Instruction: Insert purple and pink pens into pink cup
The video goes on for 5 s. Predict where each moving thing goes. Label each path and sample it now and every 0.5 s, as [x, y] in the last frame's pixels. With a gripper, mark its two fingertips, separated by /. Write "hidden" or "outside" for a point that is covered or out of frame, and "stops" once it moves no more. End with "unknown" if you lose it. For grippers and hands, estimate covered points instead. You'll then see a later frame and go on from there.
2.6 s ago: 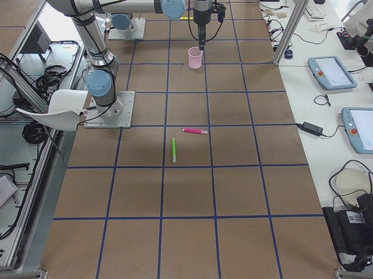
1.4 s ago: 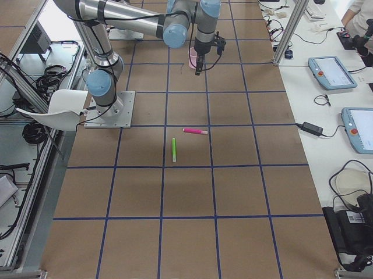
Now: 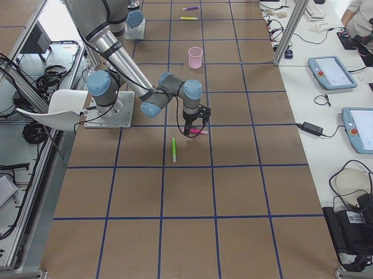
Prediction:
pink pen: [195, 131] [195, 131] [195, 130] [198, 113] [200, 96] [203, 63] hidden hidden hidden [195, 55] [195, 55]
robot's left gripper: outside outside outside/[198, 3] [195, 2]/[199, 7] [195, 4]/[198, 8] [195, 6]/[197, 8] [195, 6]/[196, 9] [194, 7]/[195, 8] outside/[197, 1] outside outside
robot's right gripper: [191, 122]/[187, 135] [190, 125]/[187, 135] [189, 127]/[187, 134] [187, 130]/[186, 133] [190, 105]/[189, 108] [195, 57]/[194, 59] [197, 33]/[195, 35] [200, 30]/[197, 32] [193, 28]/[190, 30] [187, 31]/[185, 32] [188, 35]/[185, 36]

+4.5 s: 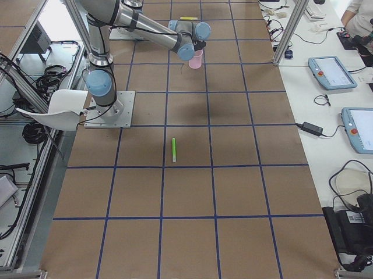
purple pen: hidden hidden hidden hidden hidden hidden hidden hidden [205, 38] [203, 43] [200, 48]
robot's left gripper: outside outside outside outside outside [217, 4]/[218, 5] [217, 10]/[218, 11] [215, 18]/[216, 19] [212, 29]/[214, 29] [209, 35]/[210, 36] [206, 40]/[208, 41]
robot's right gripper: [187, 32]/[185, 33] [188, 35]/[185, 36] [193, 37]/[186, 41] [205, 37]/[194, 46] [212, 39]/[204, 50] [215, 48]/[212, 59] [216, 45]/[217, 55] stops

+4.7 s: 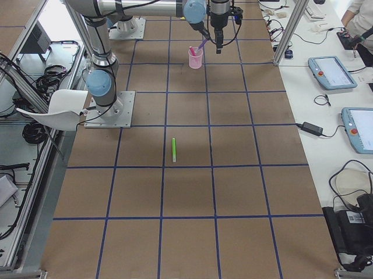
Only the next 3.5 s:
purple pen: [202, 45] [200, 50] [198, 54] [198, 55] stops
robot's left gripper: [208, 36]/[209, 38] [205, 42]/[207, 43] [204, 43]/[206, 45] [203, 35]/[210, 42] [209, 19]/[212, 28] [207, 1]/[211, 9] outside outside

